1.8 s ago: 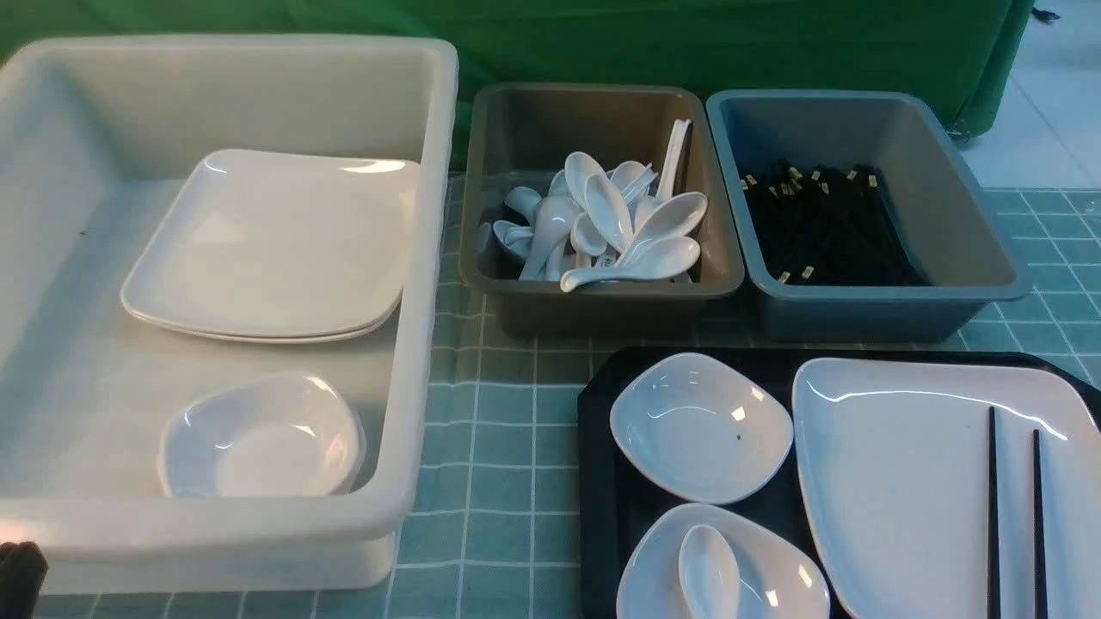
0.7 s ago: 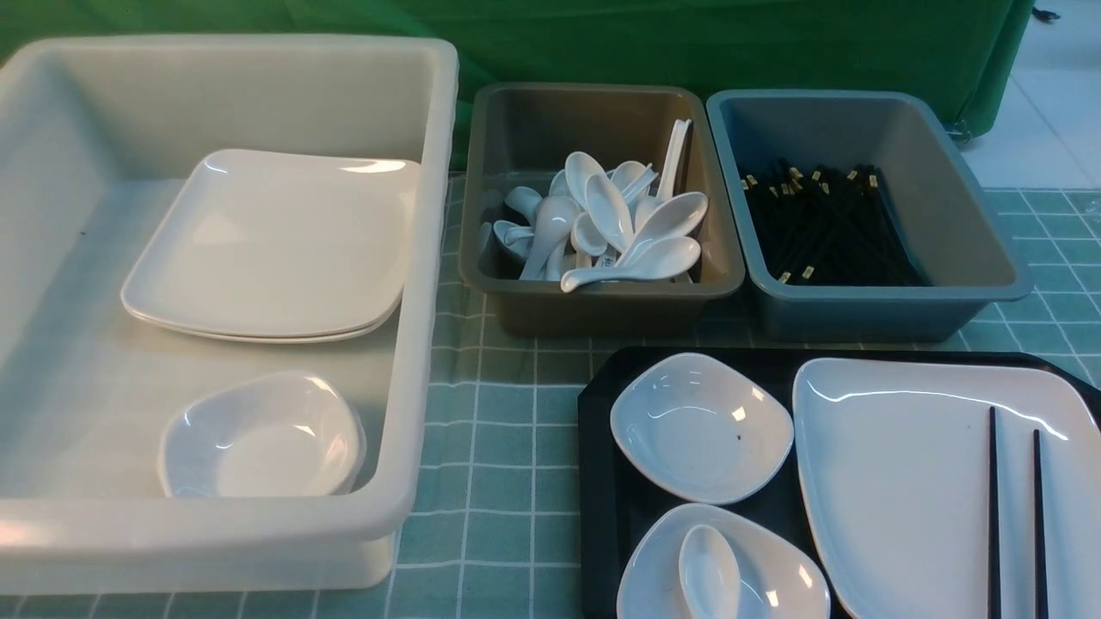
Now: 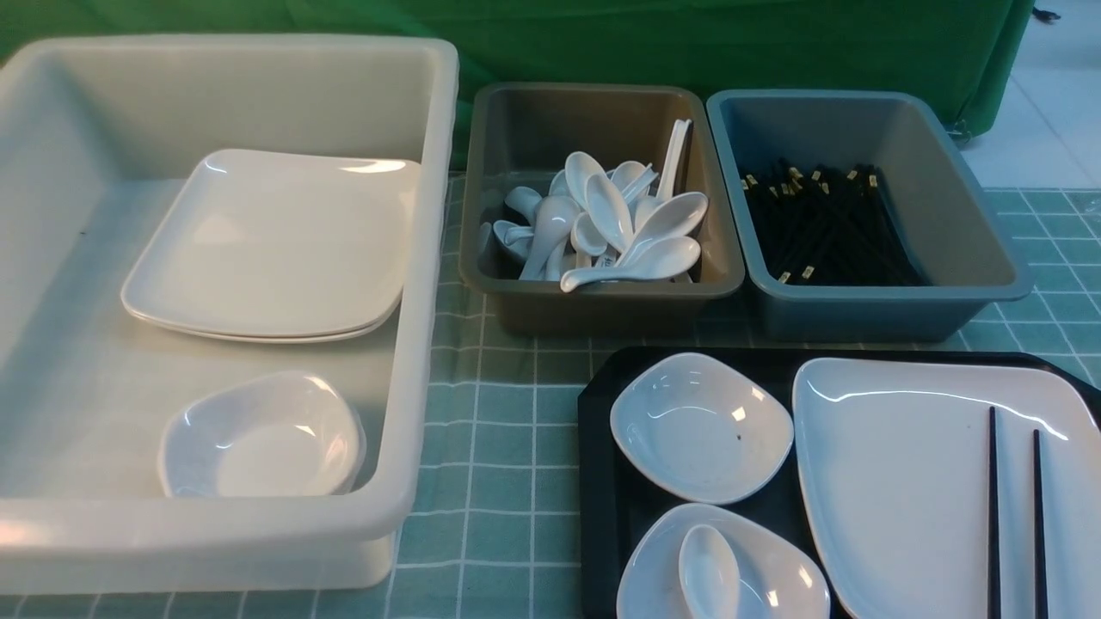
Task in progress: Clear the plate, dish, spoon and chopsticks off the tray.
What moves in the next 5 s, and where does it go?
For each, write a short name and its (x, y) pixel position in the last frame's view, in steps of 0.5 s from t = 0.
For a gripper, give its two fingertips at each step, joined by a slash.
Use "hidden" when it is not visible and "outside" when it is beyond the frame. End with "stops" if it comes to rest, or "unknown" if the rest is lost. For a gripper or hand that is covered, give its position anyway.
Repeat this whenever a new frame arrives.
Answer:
black chopstick: (993, 526) (993, 526) (993, 526) (993, 526) (994, 434) (996, 343) (915, 193) (844, 207) (840, 224) stops
black chopstick: (1039, 538) (1039, 538) (1039, 538) (1039, 538) (1025, 444) (1010, 350) (923, 197) (869, 199) (905, 215) (915, 217) (915, 217)
robot's left gripper: outside (256, 362)/(256, 362) (492, 571)/(492, 571) (506, 576)/(506, 576) (509, 570)/(509, 570) (538, 529)/(538, 529) (541, 539)/(541, 539) (531, 563)/(531, 563) (620, 555)/(620, 555) outside outside
robot's right gripper: outside outside (1057, 540)/(1062, 540) (971, 545)/(1079, 557) (999, 560)/(1018, 562) (988, 375)/(998, 377) (886, 164)/(894, 167) (842, 148)/(858, 155) outside outside outside

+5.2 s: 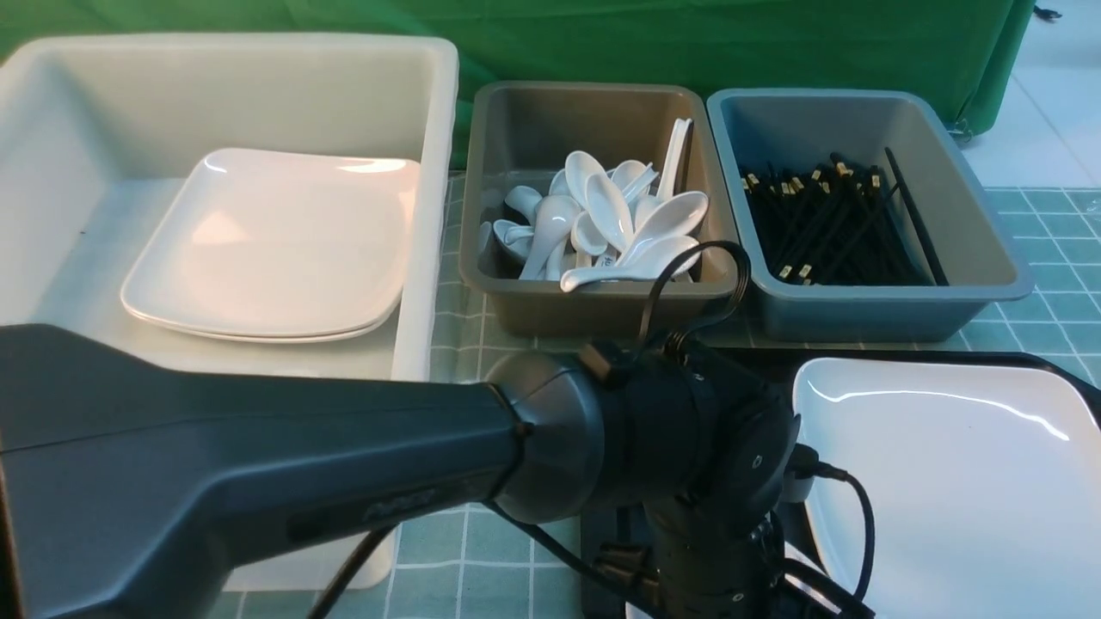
white soup spoon: hidden (767, 344) (631, 117) (627, 209) hidden hidden hidden hidden (594, 246) hidden hidden
small white dish: (733, 588) (735, 590) (735, 590) (735, 590) (735, 590) (735, 590) (735, 590) (735, 590) (734, 592) (731, 580) (660, 445)
robot's left gripper: outside (740, 381)/(759, 389) (619, 146)/(643, 148) (574, 237)/(605, 244) (698, 378)/(698, 379) (558, 264)/(559, 264) (638, 338)/(639, 338) (651, 510)/(672, 526) (653, 550)/(687, 576) (670, 533)/(674, 536) (649, 419)/(652, 421)

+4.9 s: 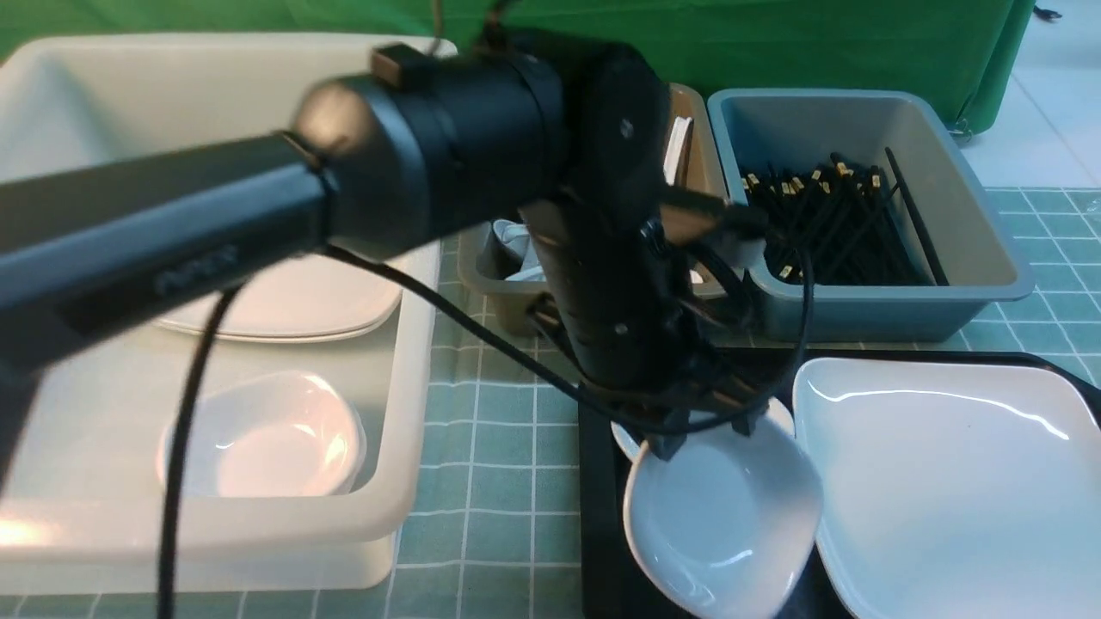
small white dish: (722, 514) (409, 167) (303, 360) (259, 437) stops
small white dish: (700, 428) (700, 428) (700, 428) (700, 428) (700, 428) (700, 428) (700, 431) (698, 443) (711, 377) (323, 136) (237, 416)
robot's left gripper: (668, 443)/(671, 445) (329, 141)/(332, 141) (161, 385)/(164, 383) (103, 381)/(172, 355) (600, 277)/(603, 277) (630, 345)/(680, 368) (643, 384)/(688, 407) (652, 417)/(664, 423) (668, 314)/(671, 315) (226, 120)/(229, 119) (158, 410)/(175, 404)

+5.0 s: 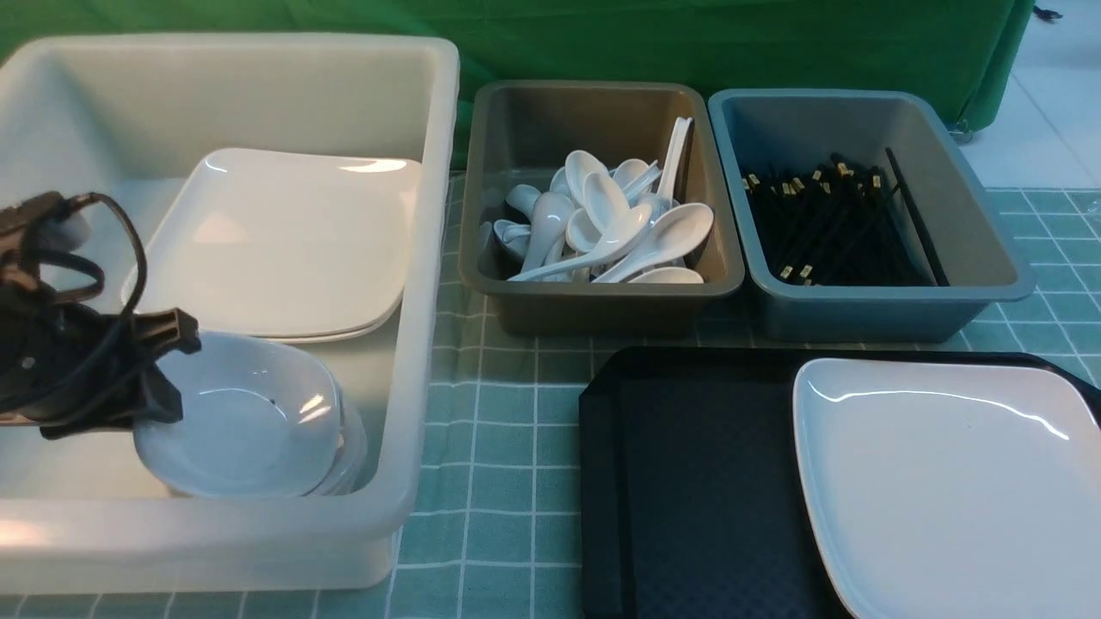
small white dish: (237, 416) (260, 433) stops
large white square plate: (963, 502) (963, 502) (963, 502) (963, 502) (912, 470) (861, 437) (813, 380) (752, 212) (576, 31) (275, 12) (192, 156)
robot's left gripper: (158, 410)/(175, 404) (42, 373)/(128, 357) (74, 332)/(77, 331) (91, 329)/(91, 328) (94, 329)/(94, 329) (100, 325)/(100, 325) (101, 324)/(102, 324) (105, 325)/(107, 325) (74, 348)/(75, 348) outside outside
robot's right gripper: outside (947, 411)/(992, 385) (812, 600)/(882, 545) (837, 609)/(868, 585) (821, 529)/(840, 517) (829, 429)/(837, 424) (810, 364)/(818, 359) (797, 174)/(805, 168) outside (331, 95)/(335, 86) (261, 263)/(261, 254)

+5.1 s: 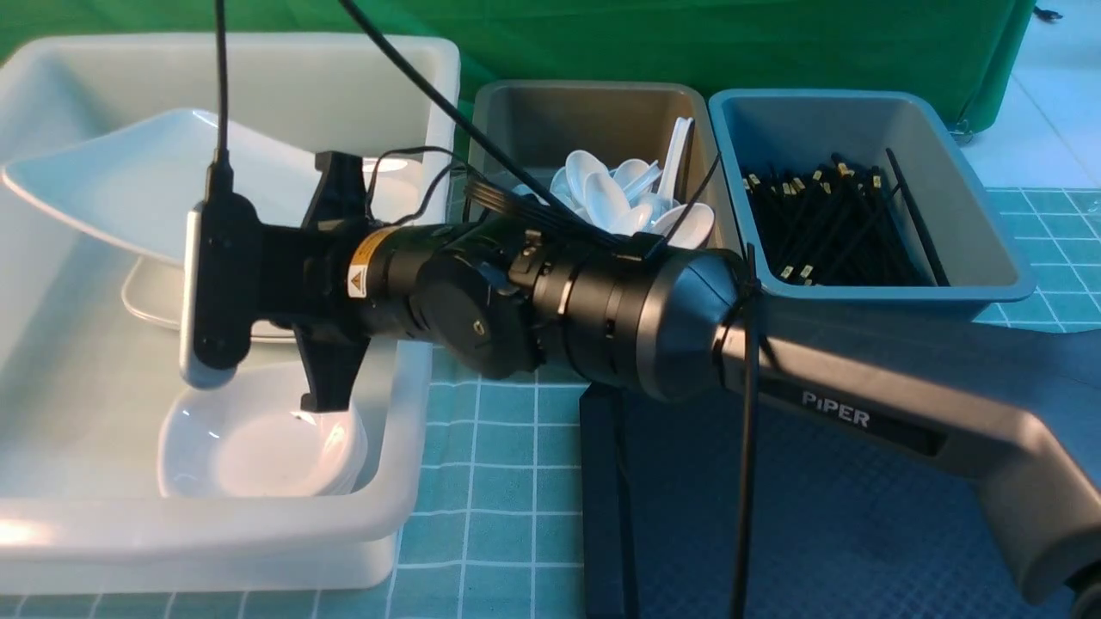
large white square plate: (186, 193) (198, 224) (232, 261) (246, 260) (259, 258) (263, 258) (273, 241) stops
robot's left gripper: outside outside outside outside (69, 410)/(70, 409) (157, 360)/(158, 359) (190, 339)/(191, 339) (187, 223)/(189, 222) (76, 165)/(78, 165) (52, 465)/(54, 465) (50, 482)/(52, 483)
robot's right gripper: (264, 280)/(264, 270) (264, 298)/(265, 280) (268, 325)/(274, 275) (305, 303)/(332, 257) (603, 55)/(606, 52) outside outside outside outside outside outside

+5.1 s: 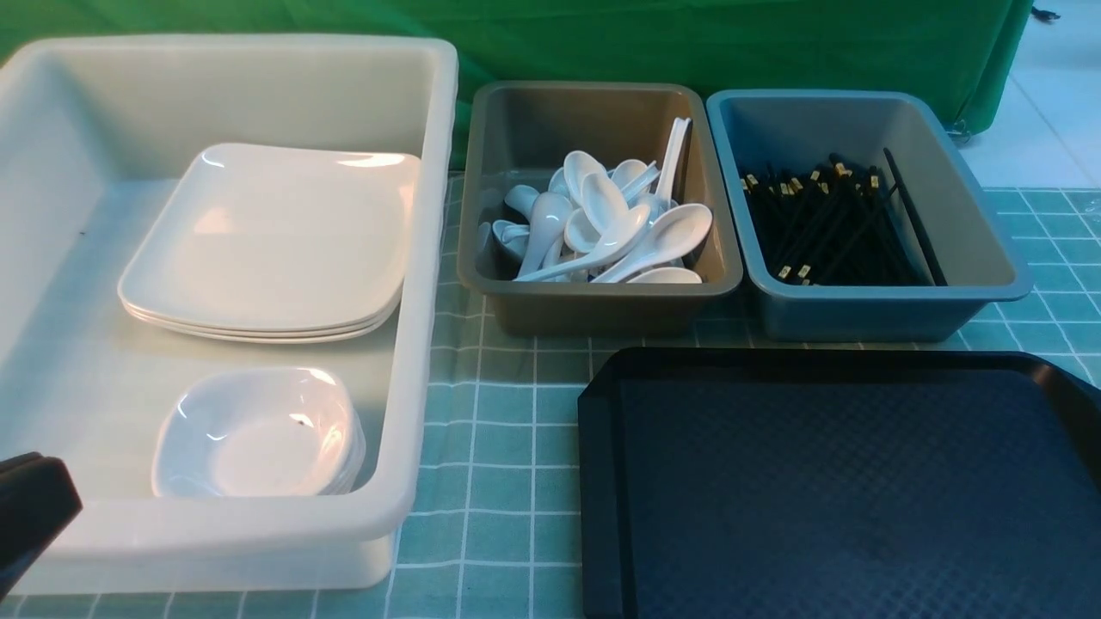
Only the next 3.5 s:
robot's left gripper: (49, 482)/(51, 483) outside (7, 564)/(9, 564) stops

